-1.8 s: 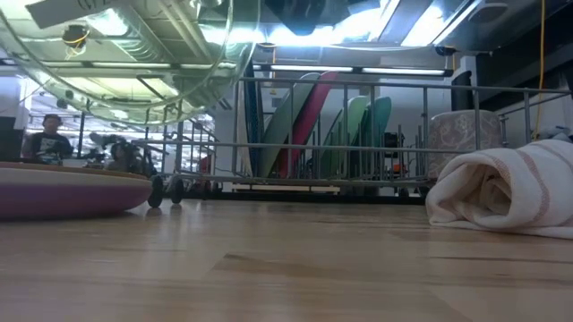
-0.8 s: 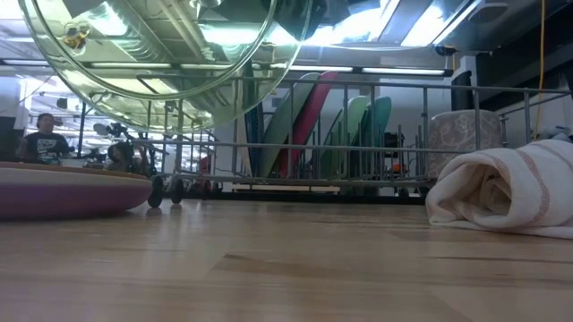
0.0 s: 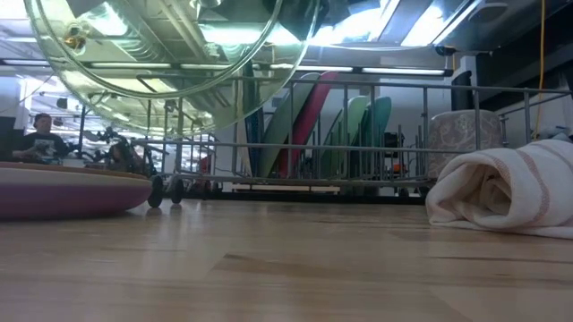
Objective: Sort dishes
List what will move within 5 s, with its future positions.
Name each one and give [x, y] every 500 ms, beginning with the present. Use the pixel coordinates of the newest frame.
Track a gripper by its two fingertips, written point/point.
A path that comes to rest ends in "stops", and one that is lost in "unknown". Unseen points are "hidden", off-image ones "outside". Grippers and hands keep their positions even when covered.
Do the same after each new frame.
transparent green plate: [172, 43] [167, 61] [233, 46] [299, 32] [360, 17] [409, 10] [419, 35] [428, 59] [425, 84] [427, 107] [425, 128]
robot's left gripper: outside outside outside outside outside [162, 28]/[157, 24] [157, 23]/[152, 17] [163, 17]/[158, 9] stops
robot's right gripper: outside outside outside outside outside outside outside [437, 21]/[437, 21] [433, 45]/[433, 45] [433, 68]/[433, 68] [434, 96]/[435, 97]

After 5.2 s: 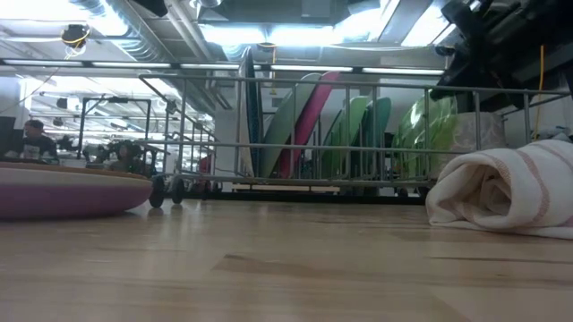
transparent green plate: [424, 136] [417, 138] [410, 139] stops
robot's left gripper: [165, 15]/[161, 6] [165, 15]/[161, 6] [165, 15]/[161, 6] [100, 8]/outside [1, 93]/outside outside outside outside outside outside outside
robot's right gripper: [432, 98]/[433, 99] [429, 95]/[437, 104] [445, 75]/[454, 84] [423, 8]/[429, 26] [384, 9]/[389, 34] outside outside outside stops

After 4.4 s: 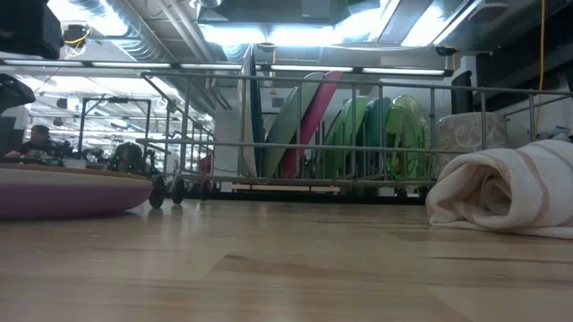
orange divided plate: [49, 175] [49, 166] [49, 157] [56, 130] [69, 101] [76, 92] [77, 94] [85, 94] [83, 95] [76, 97] [76, 96]
cream plate: [49, 183] [49, 175] [49, 166] [55, 141] [66, 112] [73, 103] [74, 105] [82, 106] [80, 106] [72, 109] [71, 110]
purple plate: [49, 200] [48, 200] [47, 200] [53, 201] [62, 203] [65, 204] [66, 204] [70, 204] [74, 205] stops
robot's right gripper: outside outside outside outside/[312, 3] outside/[260, 32] outside/[225, 9] [175, 70]/[175, 76] [188, 71]/[179, 75] [189, 83]/[181, 82] [213, 103]/[200, 102] [182, 76]/[173, 73]

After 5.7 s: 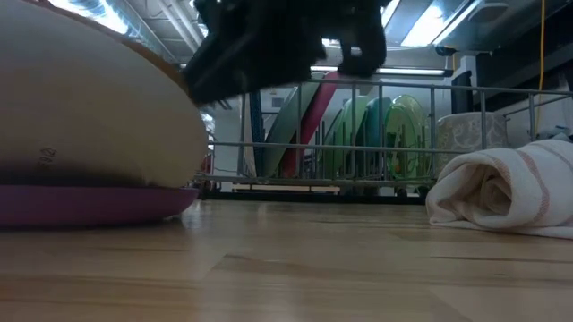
orange divided plate: [78, 95] [73, 115] [66, 143] [84, 169] [90, 174] [109, 174] [125, 168] [105, 162] [89, 144] [79, 122] [82, 116]
cream plate: [73, 110] [68, 125] [64, 150] [84, 176] [90, 182] [109, 182] [125, 178] [104, 184] [93, 186] stops
purple plate: [76, 206] [86, 206] [88, 207] [90, 207] [90, 207] [109, 206] [126, 200] [104, 205] [93, 207] stops
robot's left gripper: outside outside outside outside outside outside [21, 197]/outside outside outside outside outside
robot's right gripper: [196, 100]/[181, 94] [176, 144]/[171, 139] [175, 144]/[175, 143] [177, 145]/[175, 144] [178, 145]/[175, 143] [178, 145]/[176, 143] [178, 145]/[176, 143] [178, 141]/[176, 139] [175, 122]/[173, 119] [108, 41]/[111, 43] outside/[105, 25]

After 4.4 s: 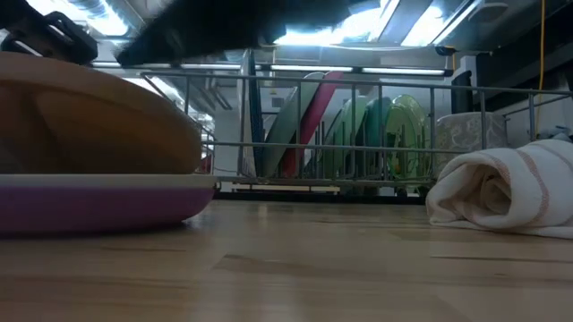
orange divided plate: [79, 123] [82, 117] [85, 110] [89, 112] [91, 109] [93, 105] [101, 101] [117, 97] [133, 92] [137, 76] [141, 30]
robot's right gripper: [132, 73]/[132, 72] outside/[95, 8] [108, 52]/[132, 77] [139, 81]/[149, 102] [143, 90]/[143, 91] [122, 66]/[133, 82] [119, 55]/[136, 90] [136, 62]/[139, 79] [133, 57]/[133, 63] [133, 61]/[134, 66] outside

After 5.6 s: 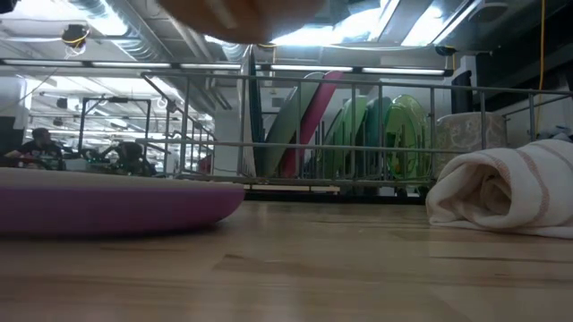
orange divided plate: [240, 2] hidden hidden hidden [493, 6] [492, 21] [488, 25] hidden hidden hidden [418, 3]

